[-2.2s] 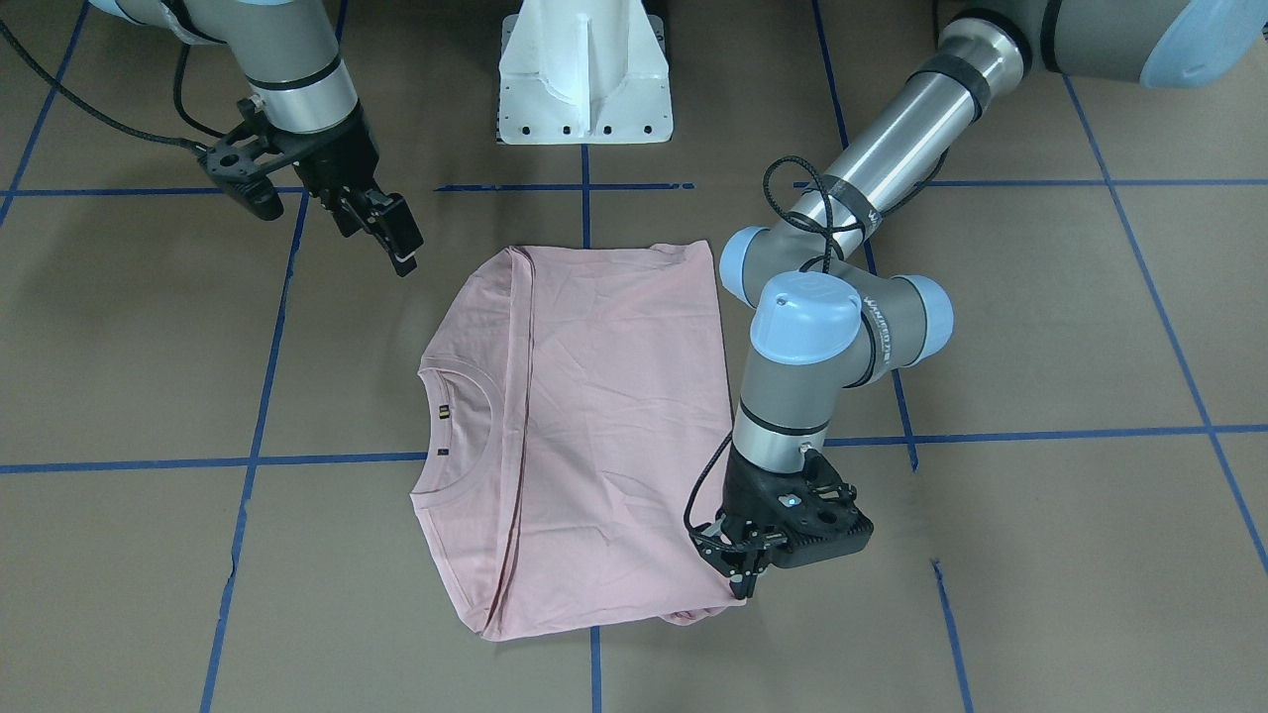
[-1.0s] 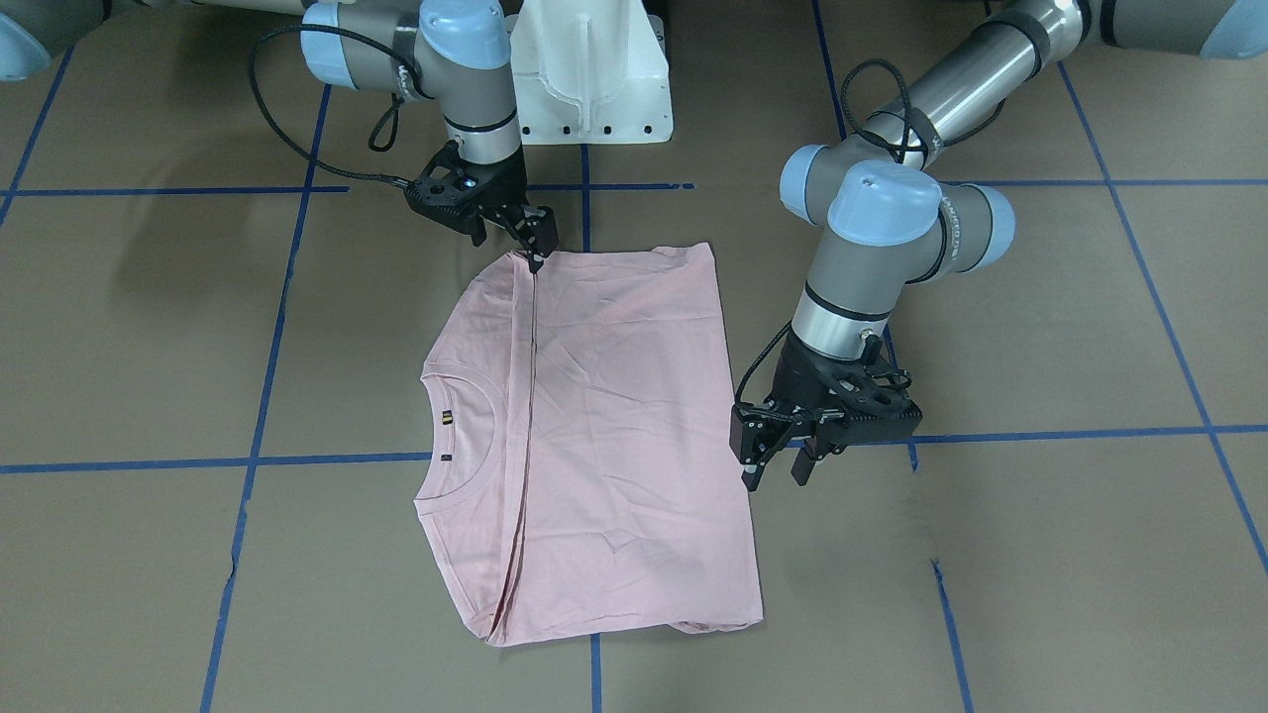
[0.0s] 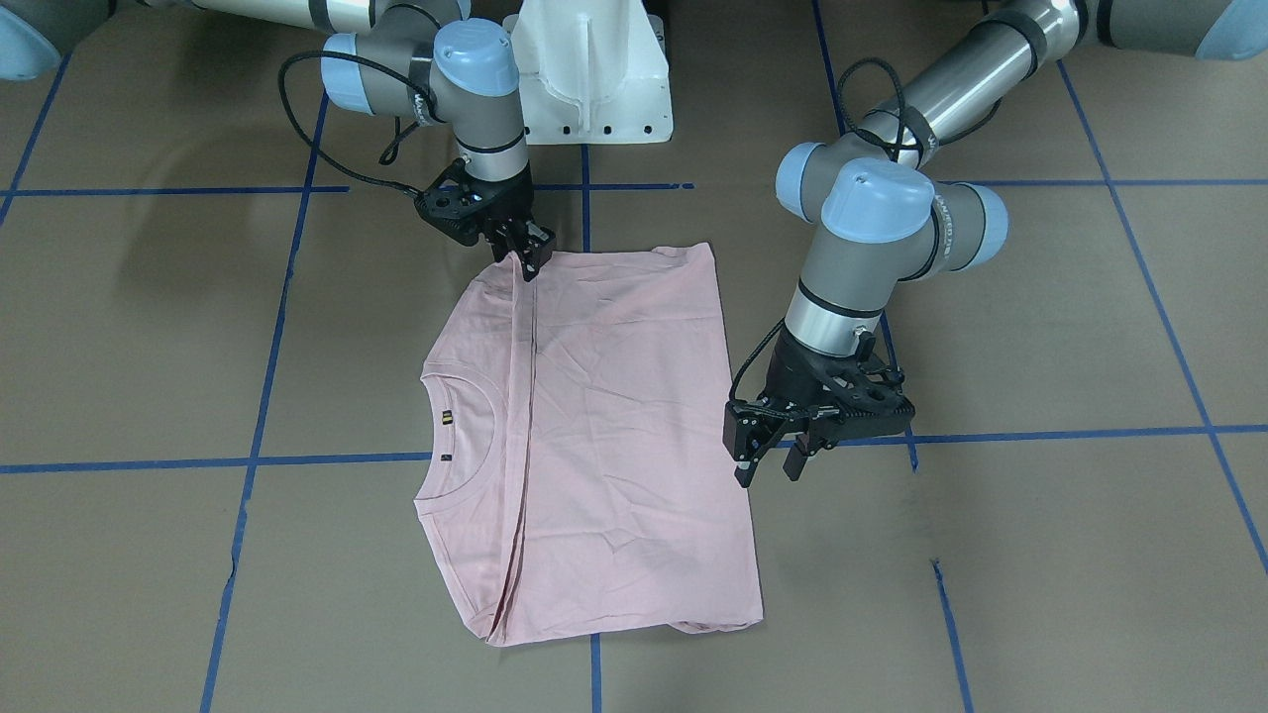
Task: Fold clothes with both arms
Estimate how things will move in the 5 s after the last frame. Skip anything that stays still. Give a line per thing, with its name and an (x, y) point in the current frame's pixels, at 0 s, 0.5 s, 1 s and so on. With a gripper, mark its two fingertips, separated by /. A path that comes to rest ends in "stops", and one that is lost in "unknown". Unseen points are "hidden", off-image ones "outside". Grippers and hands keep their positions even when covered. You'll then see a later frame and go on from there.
pink T-shirt: (590, 444) (587, 436) (584, 428) (581, 420) (576, 413) (575, 410) (575, 410) (575, 410) (575, 410) (575, 410) (571, 398)
robot's left gripper: (787, 480)/(741, 485) (785, 478)/(740, 484) (746, 441)/(704, 447) (681, 268)/(644, 275) (690, 216)/(656, 228) (693, 212)/(660, 224) (685, 205)/(653, 216) (684, 212)/(659, 221) (688, 217)/(662, 227) (685, 219)/(663, 227) (670, 218)/(670, 218)
robot's right gripper: (532, 278)/(504, 261) (522, 272)/(517, 269) (514, 259)/(512, 258) (501, 242)/(499, 241) (499, 232)/(497, 231) stops

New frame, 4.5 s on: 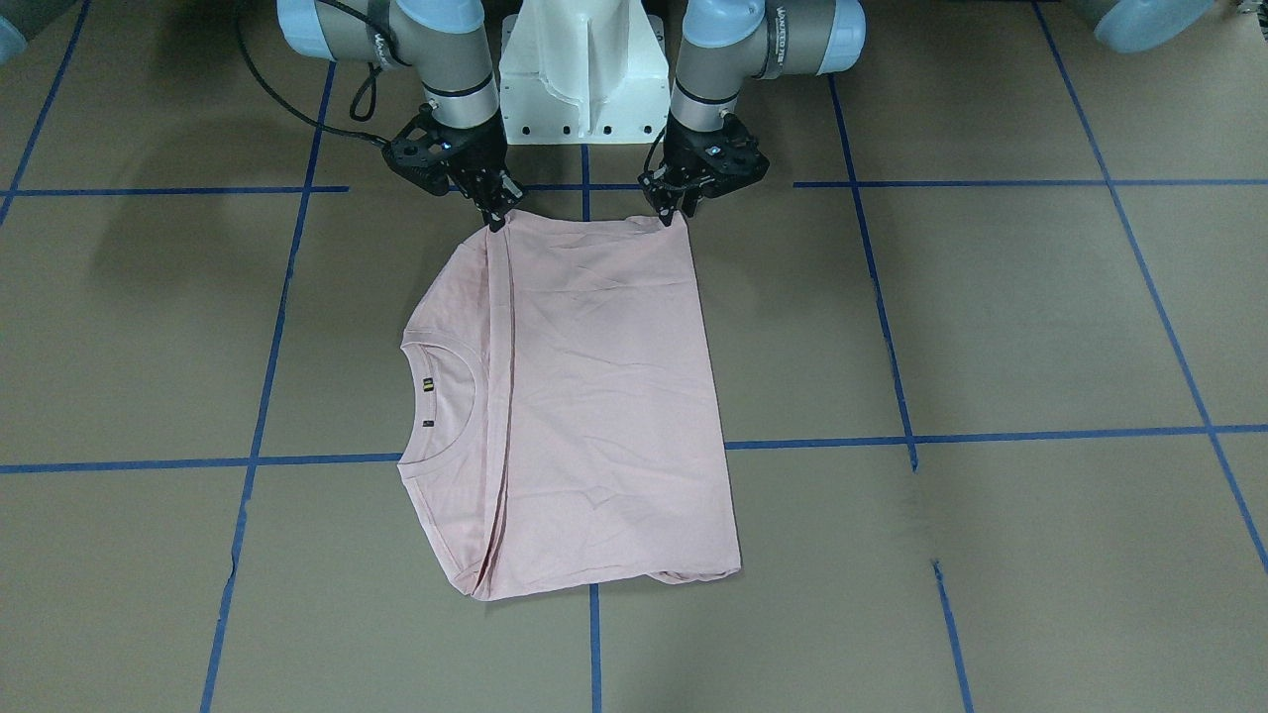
pink T-shirt: (575, 410) (570, 397) (566, 386) (564, 414) (564, 436) (566, 449) (568, 463) stops
robot's left gripper: (685, 219)/(664, 227) (670, 217)/(669, 217) (669, 191)/(669, 191) (687, 301)/(687, 302) (724, 403)/(723, 403) (716, 457)/(715, 457) (750, 549)/(747, 550) (816, 564)/(785, 569) (962, 512)/(928, 507) (1242, 462)/(1202, 450) outside
robot's right gripper: (498, 228)/(497, 227) (500, 227)/(498, 226) (480, 199)/(478, 198) (475, 303)/(474, 301) (483, 420)/(482, 418) (489, 477)/(487, 475) (489, 563)/(476, 546) (432, 616)/(385, 562) (174, 573)/(109, 545) outside outside

